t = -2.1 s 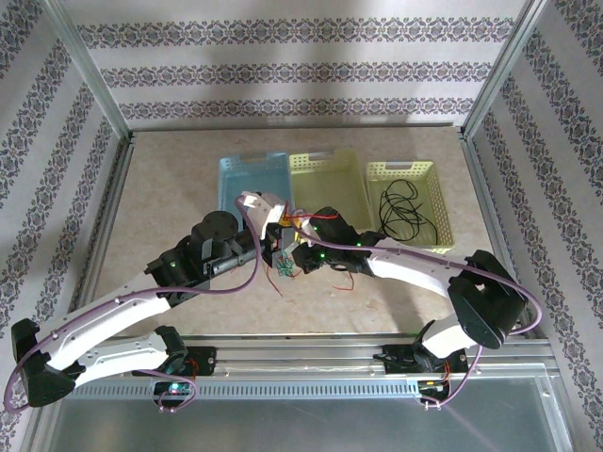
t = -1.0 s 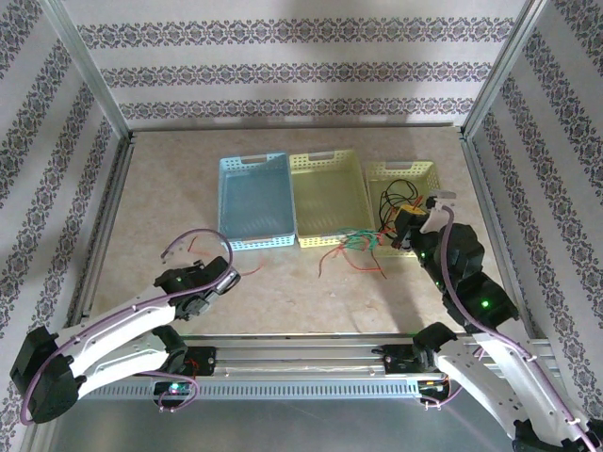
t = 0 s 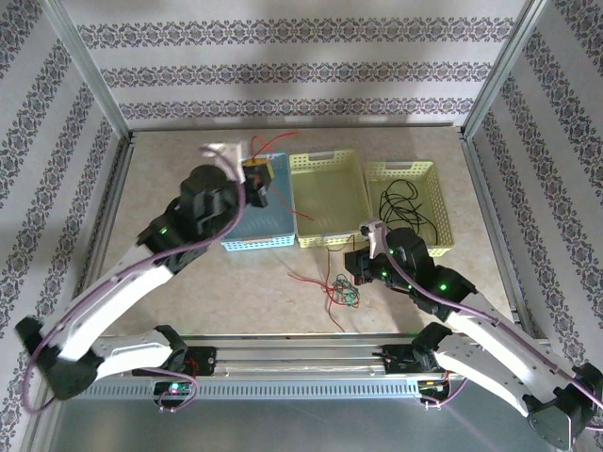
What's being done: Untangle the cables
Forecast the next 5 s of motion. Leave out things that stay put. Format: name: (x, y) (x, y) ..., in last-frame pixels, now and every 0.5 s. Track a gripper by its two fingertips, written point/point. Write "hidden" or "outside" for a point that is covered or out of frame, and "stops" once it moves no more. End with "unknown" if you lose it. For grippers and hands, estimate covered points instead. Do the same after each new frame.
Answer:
short red cable: (276, 169) (298, 184) (320, 199) (333, 208) stops
red cable: (333, 276) (334, 276) (336, 275) (340, 274) (348, 272) (367, 256) (389, 239) (403, 210) (390, 186) (360, 193) (354, 186)
red cable: (329, 297) (332, 297) (335, 298) (338, 299) (340, 299) (331, 293) (324, 289) (320, 287) stops
short green cable: (346, 290) (348, 290) (349, 290) (352, 290) (355, 289) (340, 281) (328, 276) (322, 274) stops
long green cable: (346, 290) (348, 290) (349, 290) (352, 290) (355, 289) (340, 281) (328, 276) (322, 274) stops
robot's left gripper: (266, 165)/(266, 165) (316, 182)/(318, 182) (301, 192)/(331, 203) (334, 264)/(349, 280) (354, 272)/(358, 278) (337, 273)/(337, 273) (317, 265)/(317, 265) (312, 264)/(312, 264) stops
robot's right gripper: (343, 255)/(343, 255) (345, 256)/(345, 256) (348, 255)/(348, 255) (359, 251)/(359, 251) (366, 251)/(366, 251) (391, 244)/(392, 244) (428, 230)/(428, 230) (438, 192)/(438, 192) (405, 146)/(405, 146) (369, 158)/(369, 158) (353, 149)/(353, 149)

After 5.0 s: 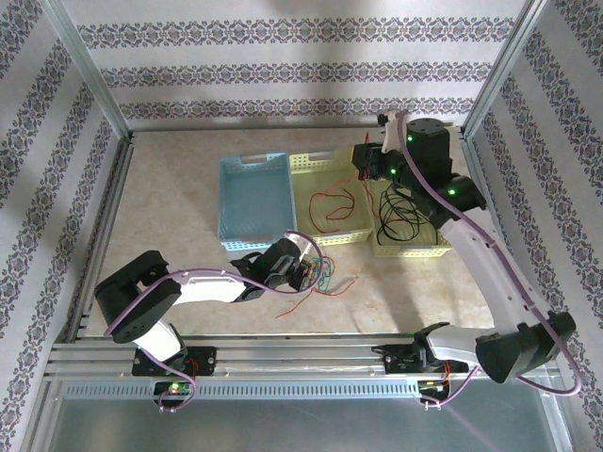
red cable: (354, 186) (332, 166) (327, 199) (330, 201) (333, 203) stops
red cable: (317, 286) (311, 288) (308, 289) (307, 290) (305, 290) (305, 290) (305, 292) (304, 292) (303, 292) (303, 291) (322, 273)
short green cable: (319, 273) (314, 276) (311, 278) (309, 278) (308, 279) (308, 279) (307, 282) (306, 281) (306, 280) (307, 280) (315, 275)
long green cable: (319, 273) (314, 276) (311, 278) (309, 278) (308, 279) (308, 279) (307, 282) (306, 281) (306, 280) (307, 280) (314, 275)
robot's left gripper: (308, 265)/(308, 265) (303, 266)/(303, 266) (301, 267)/(301, 267) stops
robot's right gripper: (353, 150)/(353, 150) (343, 136)/(344, 136) (342, 187)/(342, 187) (341, 203)/(348, 204) (351, 200)/(365, 200) (324, 281)/(336, 275) (318, 274)/(328, 270) (319, 269)/(329, 266) (319, 271)/(328, 268) (319, 270)/(321, 270) (351, 254)/(351, 254)

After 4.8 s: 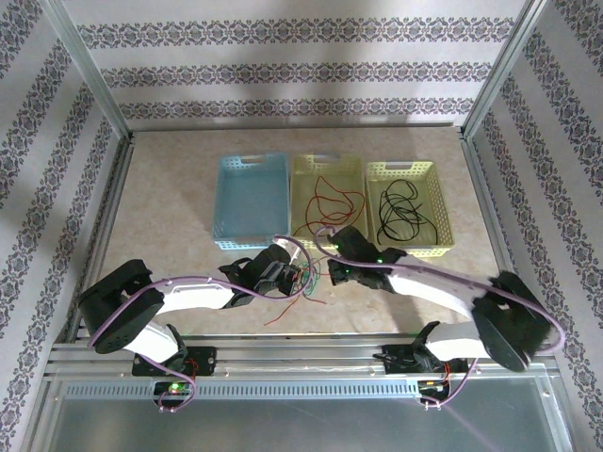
red cable: (304, 289) (349, 248) (387, 229) (424, 174) (356, 176) (334, 197) (325, 205) stops
short green cable: (308, 279) (326, 268) (322, 270) (310, 279) (309, 279) (308, 279) (307, 280) (305, 281) (305, 282) (315, 278) (343, 263)
long green cable: (308, 279) (324, 269) (320, 271) (308, 280) (307, 280) (306, 280) (305, 281) (304, 282) (302, 282) (306, 278) (315, 267)
robot's left gripper: (296, 269)/(296, 269) (313, 261)/(313, 261) (311, 265)/(311, 265) (298, 271)/(298, 271) (298, 271)/(298, 271) (298, 271)/(298, 271) (296, 272)/(296, 272) (296, 272)/(296, 272) (296, 272)/(296, 272) (295, 272)/(295, 272) (302, 264)/(302, 264)
robot's right gripper: (335, 264)/(335, 264) (388, 245)/(389, 245) (427, 223)/(428, 223) (457, 156)/(457, 156) (376, 153)/(376, 153) (342, 201)/(349, 202) (334, 222)/(350, 219) (318, 286)/(328, 282) (309, 282)/(317, 278) (320, 276)/(320, 276) (371, 254)/(371, 254)

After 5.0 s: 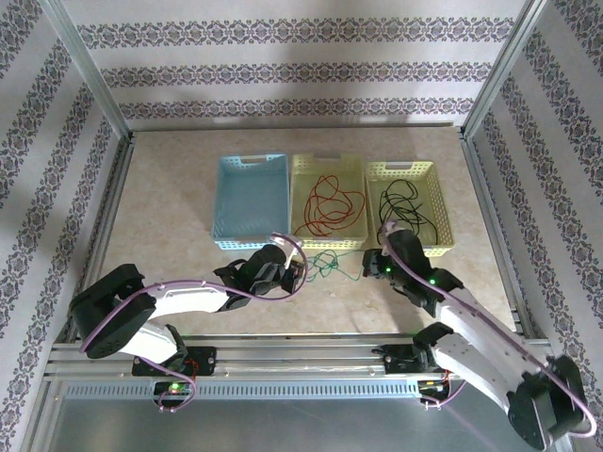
short green cable: (339, 265) (392, 240) (367, 243) (342, 249) (324, 253) (319, 252) (317, 239) (275, 204) (254, 209) (241, 216) (236, 218)
long green cable: (316, 266) (307, 275) (310, 280) stops
robot's left gripper: (301, 265)/(301, 265) (293, 271)/(293, 271) (297, 274)/(297, 274) (296, 259)/(309, 267) (298, 256)/(314, 267) (307, 258)/(307, 259) (306, 249)/(306, 249) (262, 214)/(262, 214) (246, 205)/(246, 204) (263, 213)/(284, 218) (280, 274)/(297, 286)
robot's right gripper: (367, 255)/(367, 255) (417, 244)/(417, 244) (403, 235)/(403, 235) (361, 244)/(361, 244) (341, 243)/(341, 243) (335, 246)/(335, 246) (337, 242)/(343, 241) (339, 232)/(357, 231) (339, 237)/(356, 236) (322, 260)/(336, 256) (313, 276)/(324, 271)

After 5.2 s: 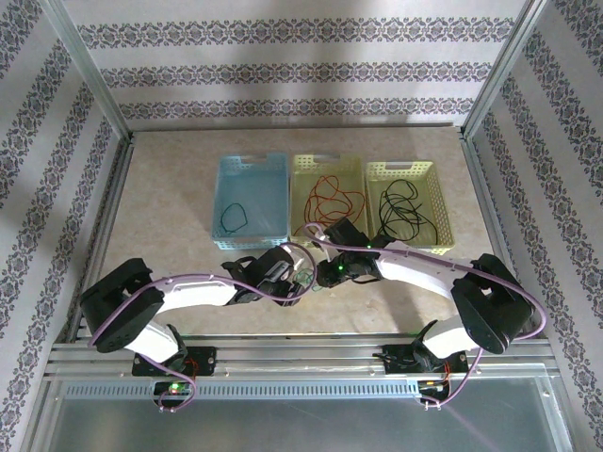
long green cable: (309, 281) (319, 274) (329, 268) (332, 270) (328, 278) (328, 280) (329, 280) (328, 278) (334, 268) (341, 261) (333, 267)
robot's left gripper: (283, 279)/(298, 290) (300, 280)/(300, 280) (298, 279)/(300, 281) (307, 270)/(321, 281) (318, 271)/(318, 271) (316, 267)/(316, 267) (311, 272)/(311, 272) (313, 268)/(313, 268) (313, 265)/(313, 265) (299, 278)/(306, 283) (307, 271)/(319, 281)
robot's right gripper: (318, 278)/(323, 276) (328, 275)/(328, 275) (352, 261)/(352, 261) (335, 277)/(335, 277) (332, 280)/(332, 280) (362, 265)/(363, 265) (342, 265)/(350, 263) (323, 276)/(331, 273) (334, 264)/(334, 264) (362, 252)/(362, 252) (337, 262)/(337, 262)

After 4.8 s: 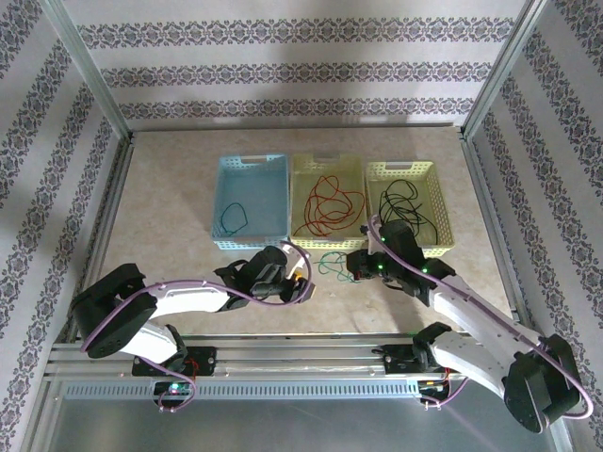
long green cable: (334, 266) (331, 269) (329, 269) (330, 263) (331, 255) (334, 253) (334, 254) (331, 254) stops
robot's left gripper: (301, 276)/(312, 286) (307, 269)/(319, 280) (310, 266)/(322, 277) (310, 266)/(319, 274) (299, 268)/(308, 276) (295, 270)/(306, 277) (291, 248)/(308, 254) (305, 249)/(313, 252) (307, 248)/(313, 250) (309, 248)/(315, 251) (314, 247)/(319, 250)
robot's right gripper: (346, 260)/(346, 260) (332, 264)/(332, 264) (331, 264)/(331, 264) (335, 255)/(335, 255) (339, 248)/(339, 248) (342, 247)/(342, 247) (341, 248)/(341, 248) (334, 250)/(334, 250) (332, 251)/(332, 251) (331, 251)/(331, 251) (327, 253)/(327, 253)

